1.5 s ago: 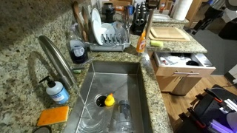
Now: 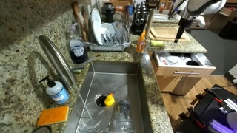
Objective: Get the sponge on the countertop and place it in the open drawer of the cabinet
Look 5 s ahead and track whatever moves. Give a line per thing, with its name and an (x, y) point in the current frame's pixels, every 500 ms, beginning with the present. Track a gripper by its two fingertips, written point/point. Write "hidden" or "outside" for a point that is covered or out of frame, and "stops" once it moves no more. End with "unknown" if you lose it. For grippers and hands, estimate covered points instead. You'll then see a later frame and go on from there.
gripper: (176, 37)/(175, 42) (172, 35)/(168, 41) (170, 38)/(169, 43) (169, 38)/(170, 44) (166, 37)/(168, 43) (164, 37)/(167, 42) (163, 38)/(164, 43) (157, 40)/(158, 45) (158, 41)/(158, 46) stops

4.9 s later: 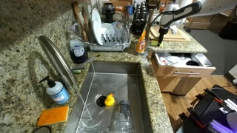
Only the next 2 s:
yellow-green sponge: (157, 44) (160, 43) (166, 43) (175, 49) (181, 54)
gripper: (159, 43)/(158, 46) (159, 43)/(159, 44) (169, 44)/(168, 45) (180, 51)/(180, 52) (186, 51)/(183, 54)

